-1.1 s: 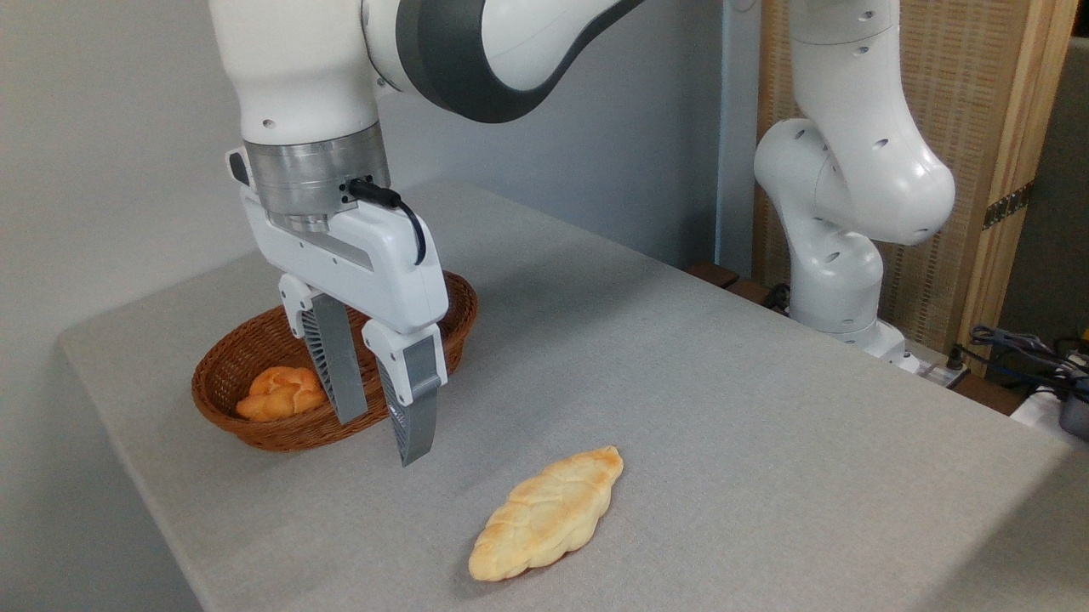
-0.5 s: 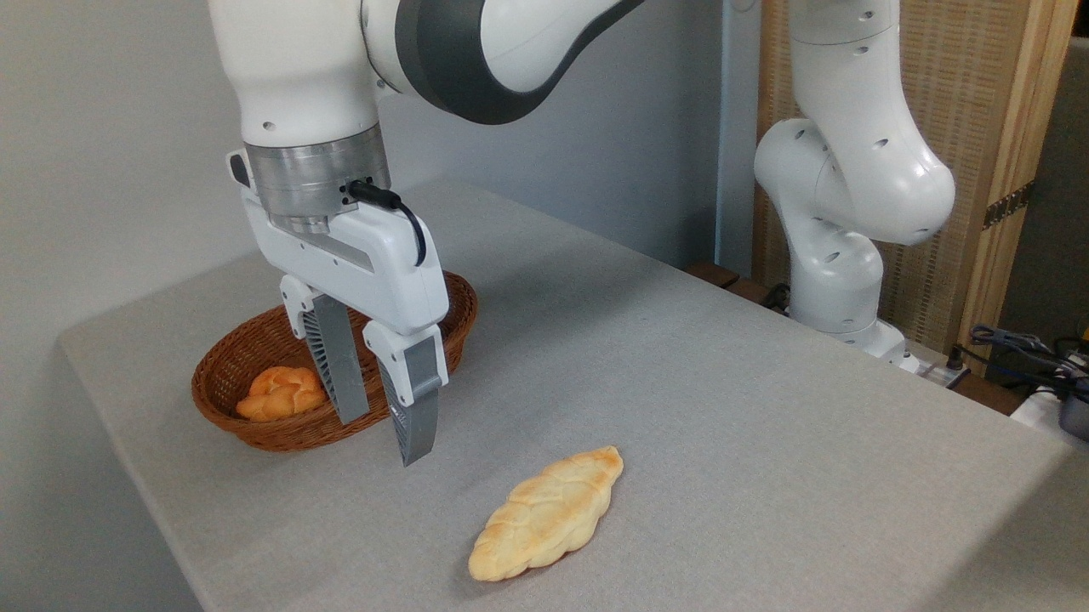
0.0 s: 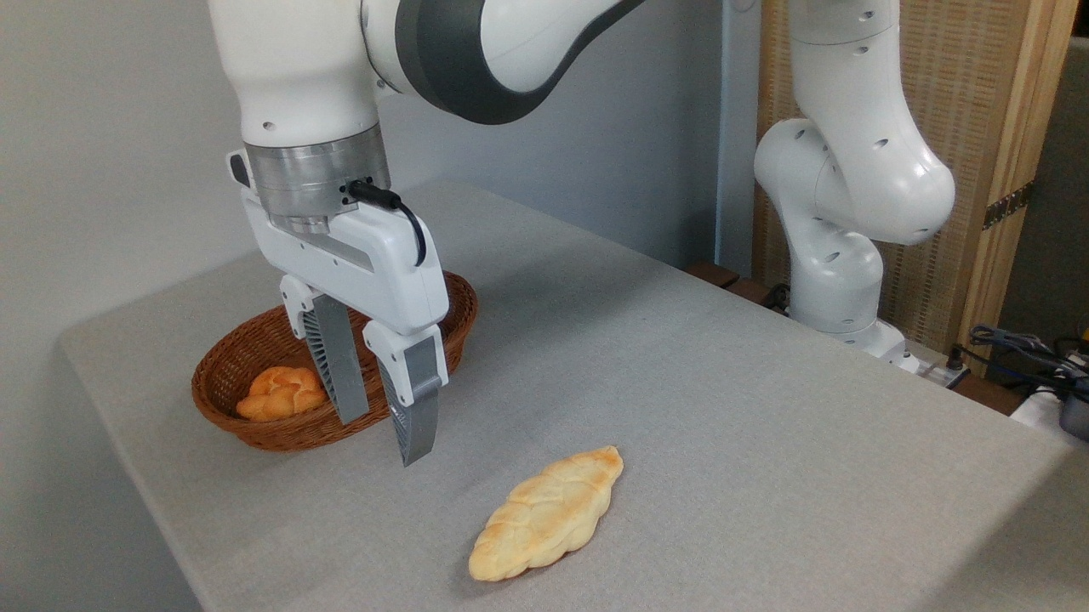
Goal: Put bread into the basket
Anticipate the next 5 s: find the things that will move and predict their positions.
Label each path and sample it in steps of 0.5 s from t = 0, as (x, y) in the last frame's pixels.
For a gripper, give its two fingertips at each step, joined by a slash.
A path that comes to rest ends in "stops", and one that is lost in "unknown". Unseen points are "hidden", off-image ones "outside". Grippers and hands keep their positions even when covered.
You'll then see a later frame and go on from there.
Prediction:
long pale bread loaf: (548, 513) (548, 513) (548, 513) (548, 513) (548, 513) (548, 513) (548, 513) (548, 514) (548, 515) (526, 495) (529, 496)
robot gripper: (354, 418)/(417, 459) (354, 418)/(417, 459) (354, 418)/(417, 459) (357, 420)/(420, 462) (357, 420)/(420, 462) (395, 440)/(456, 482) (433, 459)/(492, 502) (470, 486)/(527, 528) (505, 524)/(560, 566) (488, 527)/(541, 568) (492, 528)/(529, 557)

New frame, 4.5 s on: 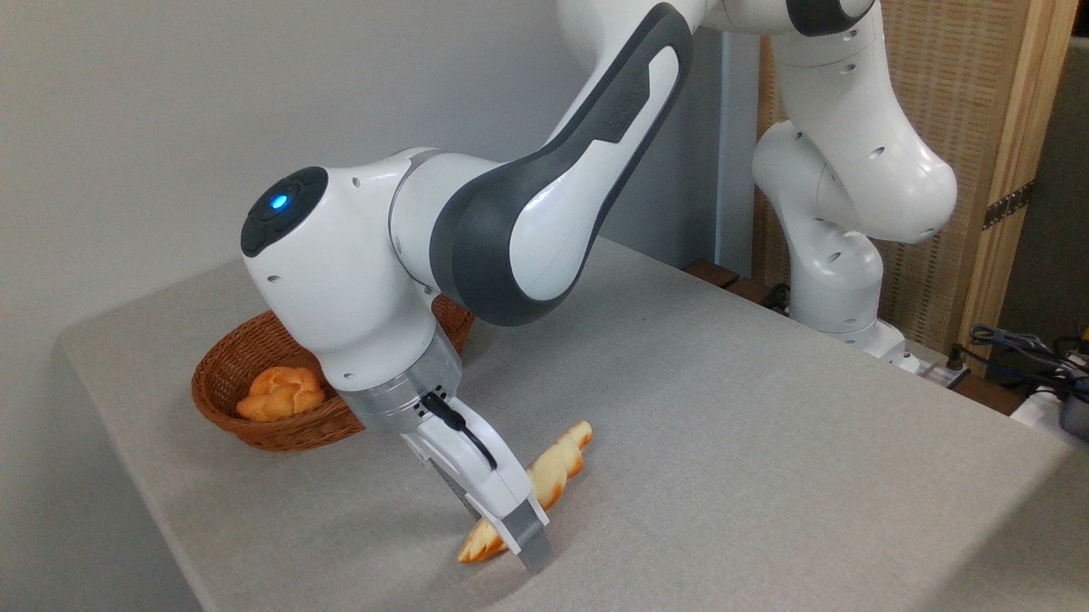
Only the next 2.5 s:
long pale bread loaf: (526, 495) (529, 496) (512, 484) (420, 413) (350, 324) (347, 328)
robot gripper: (488, 527)/(541, 568) (492, 528)/(529, 557) (476, 513)/(499, 533) (382, 426)/(400, 444) (316, 335)/(333, 350) (308, 337)/(328, 355)

